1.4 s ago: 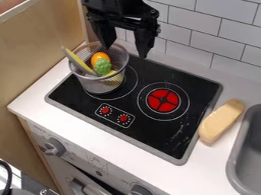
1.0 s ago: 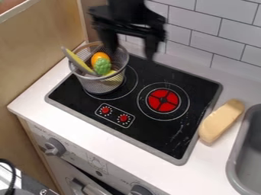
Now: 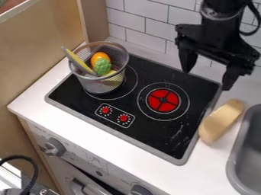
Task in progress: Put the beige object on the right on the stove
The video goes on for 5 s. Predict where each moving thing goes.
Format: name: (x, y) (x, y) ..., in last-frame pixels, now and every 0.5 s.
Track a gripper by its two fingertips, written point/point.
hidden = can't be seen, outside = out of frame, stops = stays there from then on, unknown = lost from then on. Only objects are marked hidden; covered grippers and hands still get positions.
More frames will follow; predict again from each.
black robot gripper: (186, 73)/(225, 90) (190, 74)/(229, 91) (211, 94)/(251, 112) (215, 105)/(256, 123) (203, 103)/(239, 127) (199, 103)/(233, 129) (200, 104)/(236, 128) (198, 105)/(235, 128) (197, 106)/(234, 128) (195, 111)/(232, 132) (195, 124)/(225, 141)

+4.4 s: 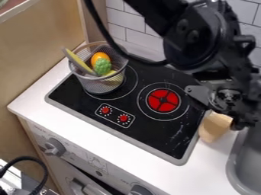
beige toy bread: (221, 121) (221, 121) (221, 122) (233, 112) (209, 96) (175, 90) (167, 99) (167, 106) stops
black robot gripper: (195, 108)/(234, 129) (195, 123)/(226, 140) (195, 130)/(221, 142) (205, 121)/(234, 133) (184, 100)/(208, 114) (152, 93)/(168, 107) (141, 94)/(163, 112) (135, 89)/(168, 113) (132, 70)/(169, 100) (122, 68)/(152, 92) (106, 61)/(132, 83)

